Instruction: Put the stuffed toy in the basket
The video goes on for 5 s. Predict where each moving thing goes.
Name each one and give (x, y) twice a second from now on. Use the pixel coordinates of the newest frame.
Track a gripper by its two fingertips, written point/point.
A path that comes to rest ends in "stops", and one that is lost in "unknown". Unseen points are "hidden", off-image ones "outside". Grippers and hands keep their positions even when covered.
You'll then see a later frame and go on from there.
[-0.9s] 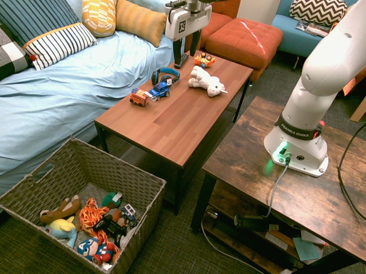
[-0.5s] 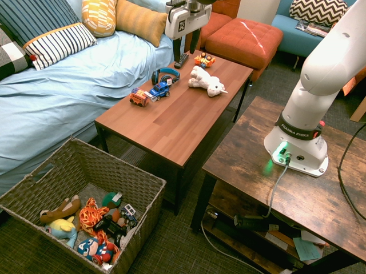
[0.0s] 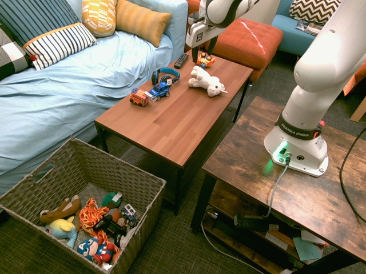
white stuffed unicorn: (206, 82) (206, 82) (206, 82) (206, 81) (205, 79) (204, 78) (192, 68) (158, 59) (127, 75) (106, 104) (85, 133)
robot gripper: (195, 63)/(209, 55) (202, 73)/(216, 67) (202, 82)/(216, 75) (202, 87)/(214, 80) (202, 84)/(212, 78) (202, 81)/(210, 77) (190, 70)/(196, 66) (156, 61)/(163, 56) (124, 77)/(131, 71) (103, 106)/(111, 100) (82, 135)/(90, 128)

